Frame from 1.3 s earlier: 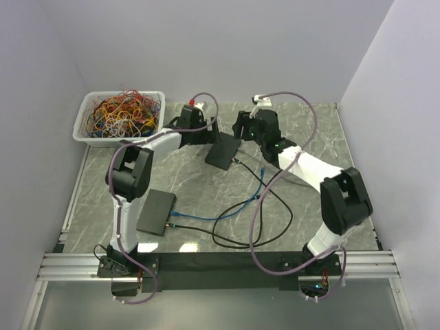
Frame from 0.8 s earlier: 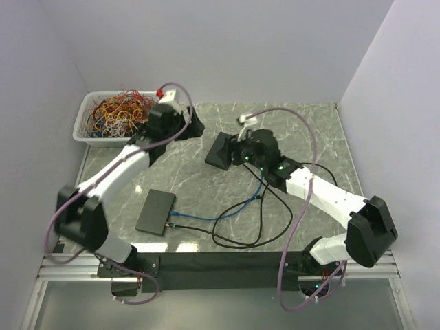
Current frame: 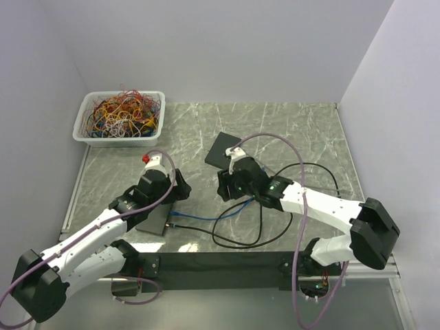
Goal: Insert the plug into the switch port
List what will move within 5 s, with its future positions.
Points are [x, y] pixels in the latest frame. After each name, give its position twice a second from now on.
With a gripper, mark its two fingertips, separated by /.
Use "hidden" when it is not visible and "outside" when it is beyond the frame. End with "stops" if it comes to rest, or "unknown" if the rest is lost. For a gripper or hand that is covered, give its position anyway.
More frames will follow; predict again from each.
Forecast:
robot's left gripper: [170, 191]/[189, 187] [161, 189]/[181, 184] [158, 192]/[178, 186] [158, 190]/[177, 184] [158, 190]/[177, 184] [158, 190]/[177, 184] [157, 190]/[177, 183] [143, 191]/[162, 179] [128, 198]/[142, 180] [124, 200]/[136, 181] [124, 200]/[136, 181]
robot's right gripper: [218, 191]/[230, 186] [241, 184]/[256, 179] [244, 183]/[261, 181] [229, 193]/[243, 191] [219, 199]/[231, 197] [217, 191]/[230, 187] [226, 186]/[240, 180] [231, 188]/[245, 182] [236, 185]/[252, 179] stops

